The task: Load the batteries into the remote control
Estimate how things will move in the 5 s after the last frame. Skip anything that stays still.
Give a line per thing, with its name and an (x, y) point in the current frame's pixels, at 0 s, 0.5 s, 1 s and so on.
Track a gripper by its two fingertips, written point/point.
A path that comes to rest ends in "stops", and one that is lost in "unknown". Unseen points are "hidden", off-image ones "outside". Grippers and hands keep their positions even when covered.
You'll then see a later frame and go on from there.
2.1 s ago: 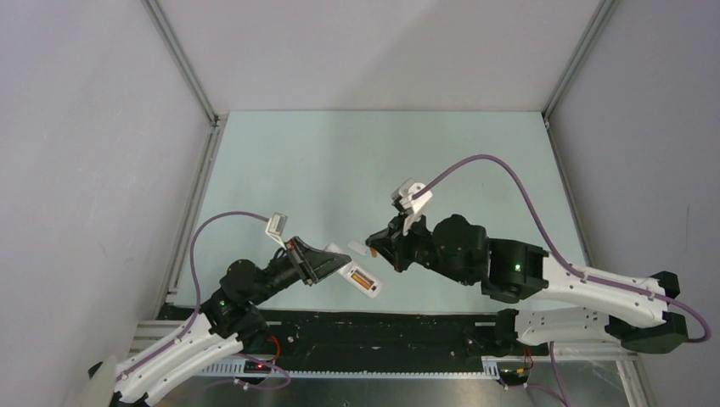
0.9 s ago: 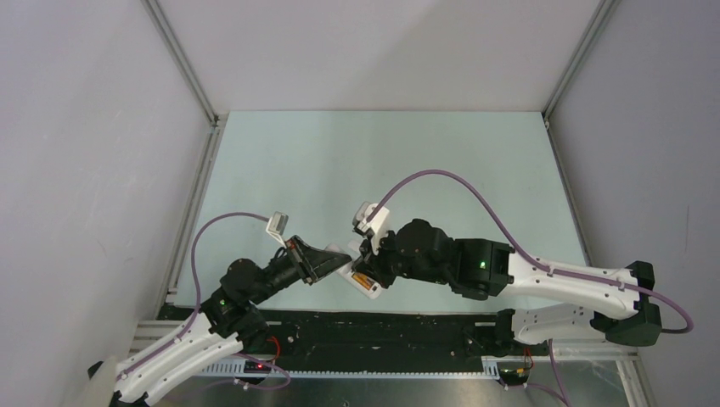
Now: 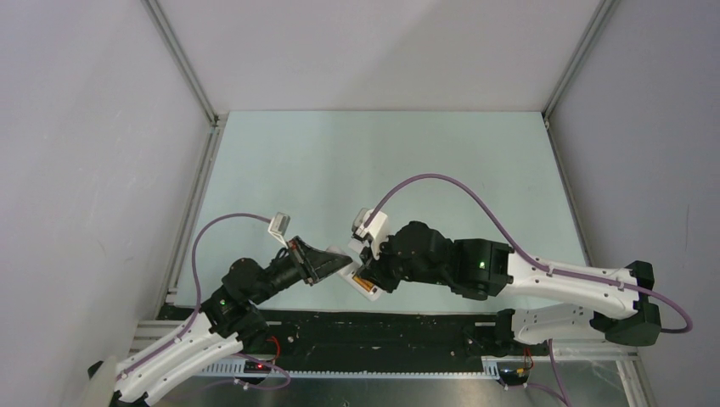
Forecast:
robot's right gripper: (359, 272)/(360, 270) (359, 275)/(363, 268) (360, 277)/(367, 264) (358, 269)/(371, 250) (353, 265)/(375, 259) (352, 269)/(372, 270) (350, 265)/(369, 267) stops

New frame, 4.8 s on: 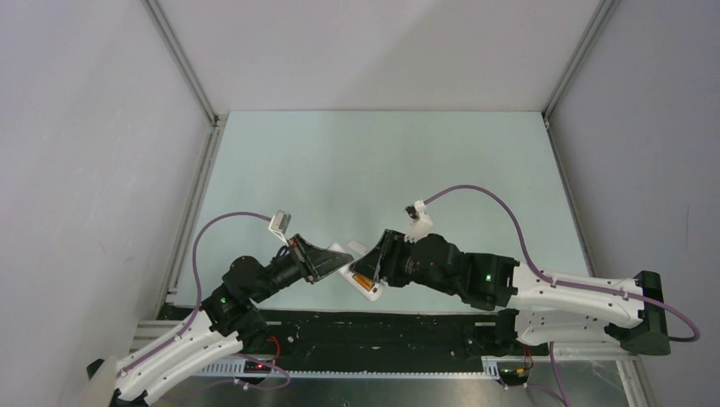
robot's right gripper: (352, 267)/(366, 269) (352, 268)/(366, 269) (353, 268)/(365, 269) (352, 267)/(364, 268) (352, 267)/(364, 268) (353, 267)/(364, 268) (353, 268)/(365, 269) (356, 271)/(368, 272) (360, 274)/(370, 275) (363, 278)/(372, 279) (361, 282)/(377, 282)

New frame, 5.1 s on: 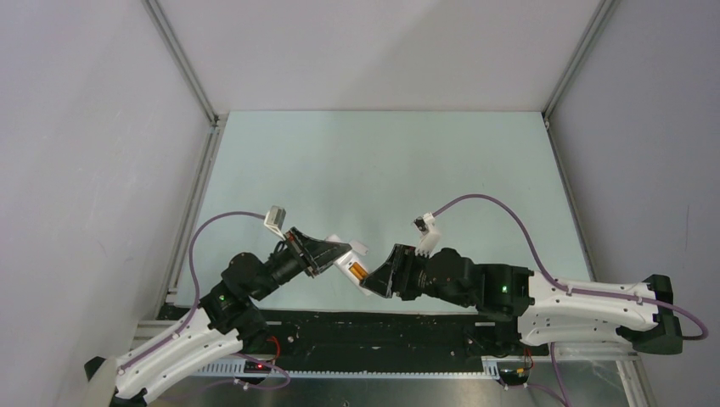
white remote control: (352, 265) (352, 263) (349, 261) (348, 262) (336, 262) (329, 263) stops
orange battery: (360, 271) (359, 269) (356, 268) (357, 270) (345, 270) (338, 271) (335, 272) (334, 273) (333, 274) hidden hidden
orange battery: (357, 273) (356, 271) (352, 270) (353, 272) (342, 273) (335, 274) (332, 275) (331, 277) (330, 278) hidden hidden
robot's left gripper: (349, 245)/(350, 244) (349, 244)/(349, 242) (347, 241)/(347, 240) (346, 241)/(346, 240) (335, 246)/(336, 245) (323, 242)/(323, 241) stops
robot's right gripper: (361, 282)/(377, 282) (361, 275)/(375, 276) (357, 273)/(366, 274) (364, 267)/(380, 265) (404, 241)/(427, 241) (363, 259)/(380, 244) (355, 263)/(369, 244) (355, 256)/(365, 241) (358, 255)/(365, 245) (360, 252)/(365, 246) (371, 255)/(376, 250)

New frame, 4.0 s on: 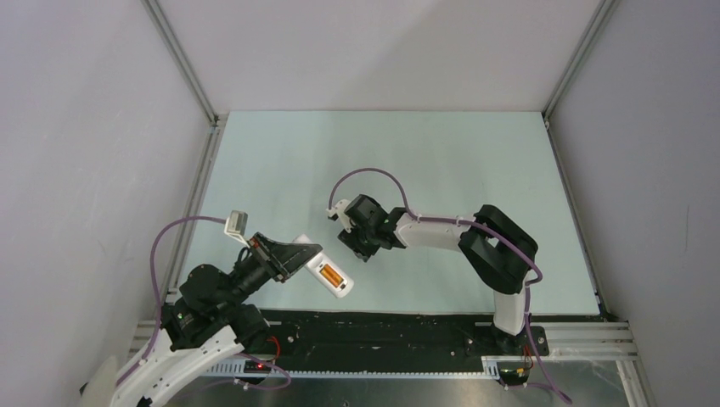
robot's right gripper: (358, 255)/(365, 245) (360, 252)/(365, 246) (372, 255)/(377, 250) (396, 252)/(402, 247) (375, 258)/(383, 252) (354, 263)/(361, 257) (349, 269)/(356, 263) stops

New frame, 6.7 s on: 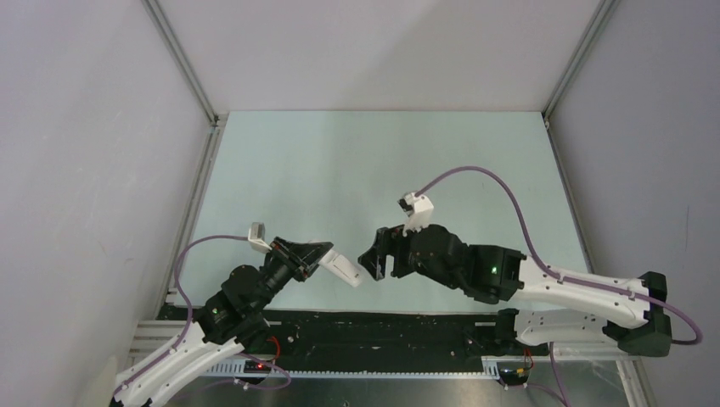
robot's right gripper: (360, 258)/(385, 249) (351, 259)/(371, 258) (350, 266)/(366, 266) (348, 267)/(362, 267) (346, 271)/(360, 271) (348, 272)/(357, 273) (346, 272)/(355, 273) (346, 270)/(361, 269) (351, 264)/(364, 264) stops

